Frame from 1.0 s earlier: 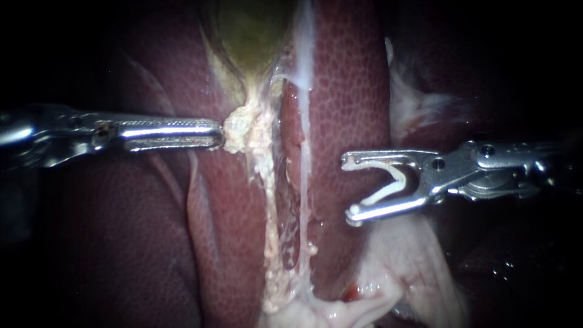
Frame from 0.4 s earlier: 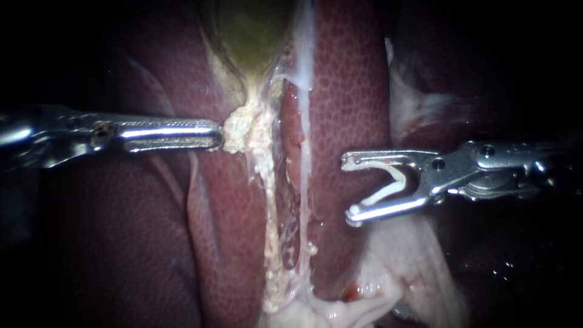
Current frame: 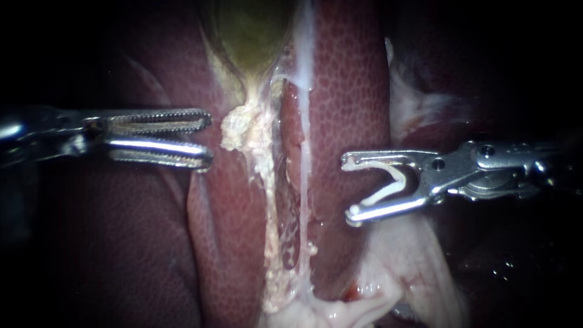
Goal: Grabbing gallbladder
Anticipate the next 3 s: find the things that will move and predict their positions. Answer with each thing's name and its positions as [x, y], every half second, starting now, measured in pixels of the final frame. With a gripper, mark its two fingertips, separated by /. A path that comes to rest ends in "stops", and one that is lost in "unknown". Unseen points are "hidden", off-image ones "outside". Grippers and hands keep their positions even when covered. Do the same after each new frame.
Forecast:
left gripper: [210, 118]/[211, 162] [220, 106]/[222, 171] [240, 114]/[250, 170] [254, 129]/[262, 152] [254, 137]/[259, 147] [226, 120]/[230, 131] [190, 99]/[194, 110]

